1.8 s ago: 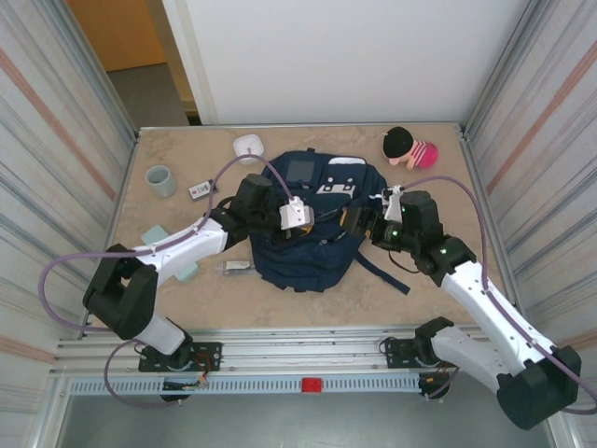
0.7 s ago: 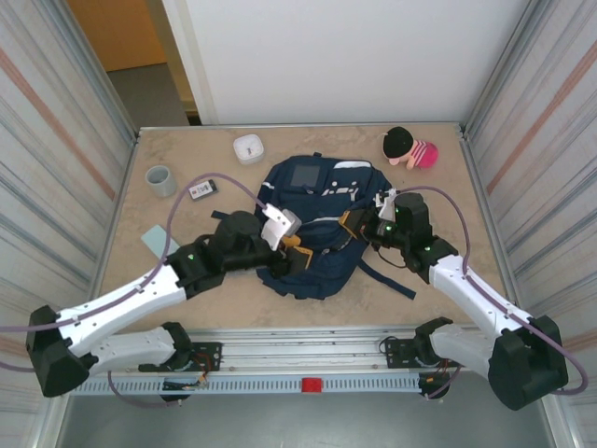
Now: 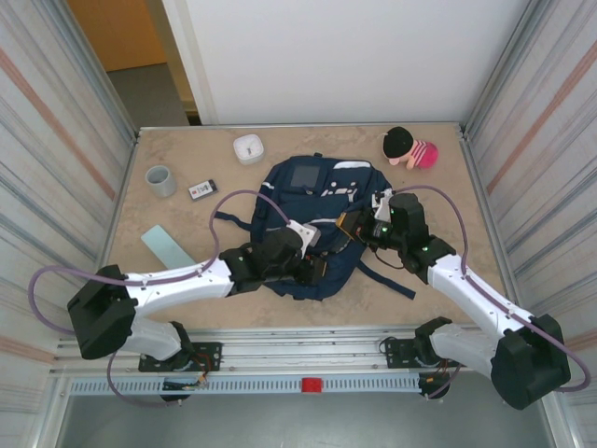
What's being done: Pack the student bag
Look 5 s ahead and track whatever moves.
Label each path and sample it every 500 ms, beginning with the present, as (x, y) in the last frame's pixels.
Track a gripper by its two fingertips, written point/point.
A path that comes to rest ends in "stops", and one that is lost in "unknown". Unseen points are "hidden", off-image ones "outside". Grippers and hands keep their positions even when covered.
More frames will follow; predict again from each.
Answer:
navy blue backpack: (321, 226) (322, 226) (324, 226) (329, 227) (331, 226) (335, 225) (340, 224) (340, 224) (340, 223) (341, 230) (342, 239)
robot's left gripper: (311, 254)/(319, 257) (307, 257)/(307, 257) (310, 260)/(311, 260) (303, 254)/(304, 254) (302, 256)/(302, 256) (299, 254)/(299, 254) (293, 252)/(293, 252) (293, 250)/(293, 250) (293, 244)/(294, 244) (274, 231)/(274, 231) (256, 218)/(272, 220)
robot's right gripper: (340, 222)/(341, 224) (350, 222)/(351, 224) (329, 228)/(339, 239) (350, 230)/(353, 233) (341, 231)/(351, 243) (346, 233)/(347, 234) (348, 225)/(359, 236) (334, 237)/(340, 243) (342, 225)/(343, 225) (349, 212)/(350, 213) (348, 210)/(349, 210)

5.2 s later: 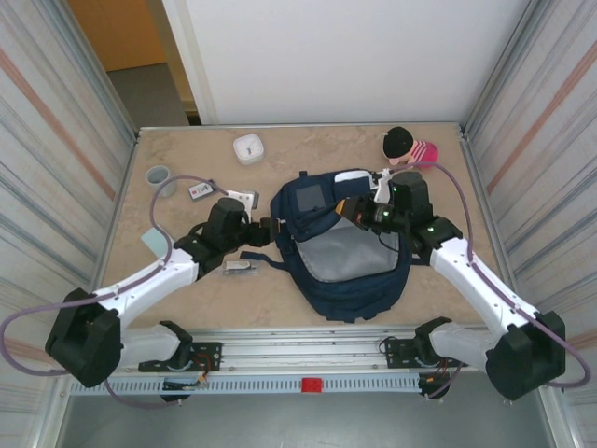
light blue pencil case: (170, 252) (170, 252) (170, 252) (171, 251) (171, 250) (186, 239) (215, 225) (234, 242) (241, 239) (282, 216) (350, 183)
robot's left gripper: (245, 217)/(268, 217) (190, 237)/(220, 223) (147, 261)/(173, 238) (151, 268)/(178, 250) (157, 265)/(182, 252) (168, 257)/(187, 248) (204, 234)/(220, 222) (229, 254)/(238, 236) (238, 248)/(244, 228) (234, 237)/(250, 214) (261, 220)/(285, 226)
robot's right gripper: (340, 209)/(341, 209) (338, 241)/(359, 246) (329, 251)/(350, 250) (307, 253)/(326, 250) (303, 253)/(321, 249) (302, 249)/(320, 245) (292, 240)/(308, 237) (262, 258)/(279, 252) (255, 253)/(265, 250) (289, 236)/(296, 235) (386, 196)/(391, 200)

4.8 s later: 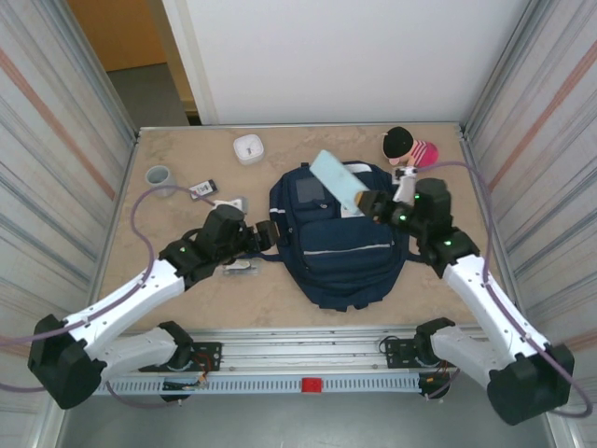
navy blue backpack: (340, 234) (340, 234) (340, 231) (341, 225) stops
light blue pencil case: (340, 182) (365, 184) (391, 187) (411, 202) (406, 223) (377, 225) (348, 226) (335, 224) (325, 220) (315, 216) hidden
robot's left gripper: (240, 229)/(265, 222) (307, 231)/(321, 258) (327, 242)/(330, 255) (321, 202)/(321, 203) (320, 193)/(321, 194) (323, 190)/(323, 191) (326, 191)/(326, 192) (328, 187)/(329, 187) (327, 185)/(328, 185) (324, 183)/(325, 184) (321, 201)/(322, 201)
robot's right gripper: (359, 198)/(365, 199) (403, 197)/(406, 202) (402, 201)/(406, 205) (432, 213)/(436, 219) (416, 252)/(420, 259) (389, 257)/(392, 263) (363, 242)/(366, 248) (344, 228)/(347, 234) (326, 215)/(330, 222) (329, 224)/(339, 240) (356, 223)/(372, 232)

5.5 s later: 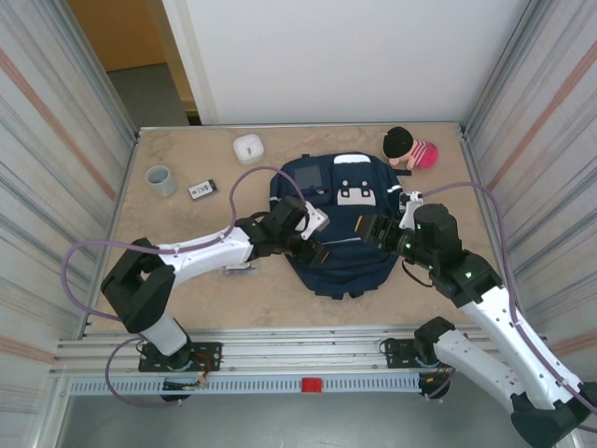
black eraser in white sleeve: (202, 189) hidden (202, 189) (201, 197) (204, 218) (206, 230) (211, 231) (219, 232) (228, 234) (232, 237) (237, 239)
robot's left gripper: (305, 235)/(319, 246) (237, 195)/(265, 198) (194, 190)/(221, 186) (194, 184)/(221, 183) (196, 222)/(225, 223) (185, 214)/(213, 221) (189, 218)/(210, 226) (193, 220)/(209, 225) (212, 227)/(226, 221) (227, 236)/(236, 224) (227, 237)/(236, 225)
robot's right gripper: (361, 222)/(380, 227) (337, 218)/(355, 220) (298, 230)/(316, 229) (287, 237)/(304, 236) (286, 235)/(303, 233) (285, 235)/(302, 233) (285, 235)/(302, 233) (284, 234)/(301, 232) (267, 249)/(282, 244) (256, 252)/(268, 249) (248, 242)/(253, 241)

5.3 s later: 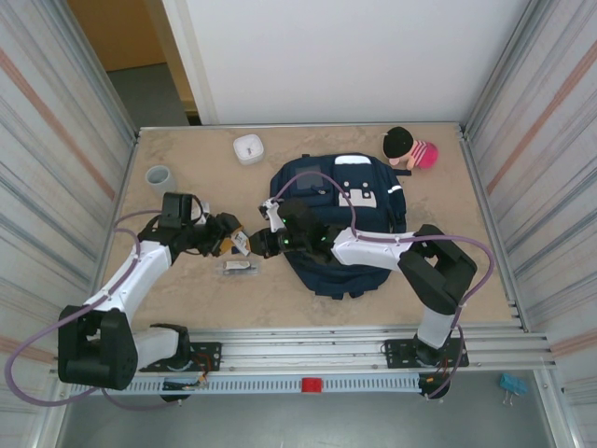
black eraser in white sleeve: (240, 241) (291, 229) (342, 218) (393, 206) (411, 217) hidden hidden hidden hidden (344, 222) hidden
robot's left gripper: (227, 239)/(236, 226) (233, 217)/(256, 208) (303, 224)/(318, 249) (324, 220)/(334, 247) (328, 219)/(329, 220) (327, 194)/(328, 195) (330, 195)/(330, 196) (329, 193)/(330, 194) (324, 190)/(325, 191) (322, 206)/(323, 207) (323, 221)/(333, 233)
robot's right gripper: (251, 243)/(253, 242) (291, 230)/(293, 229) (387, 203)/(389, 205) (400, 214)/(402, 216) (422, 222)/(423, 224) (382, 241)/(383, 243) (356, 225)/(358, 227) (343, 210)/(345, 212) (355, 208)/(364, 220) (388, 221)/(401, 234) (364, 222)/(390, 214)

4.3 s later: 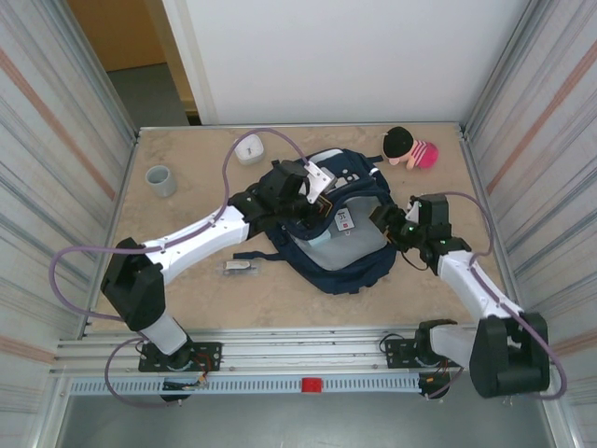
robot's left gripper: (321, 197)/(321, 198) (327, 221)/(329, 223) (296, 212)/(315, 225) (249, 217)/(270, 219) (255, 223)/(272, 226) (264, 223)/(277, 230) (280, 228)/(282, 229) (288, 225)/(288, 225) (267, 222)/(280, 228) (282, 218)/(288, 221) (290, 216)/(290, 217)
robot's right gripper: (373, 218)/(384, 230) (386, 213)/(409, 221) (348, 257)/(366, 235) (348, 284)/(352, 261) (349, 265)/(349, 264) (353, 256)/(353, 255) (355, 254)/(355, 253) (353, 251)/(354, 250) (354, 250)/(354, 249) (353, 252)/(354, 251) (353, 256)/(353, 254)

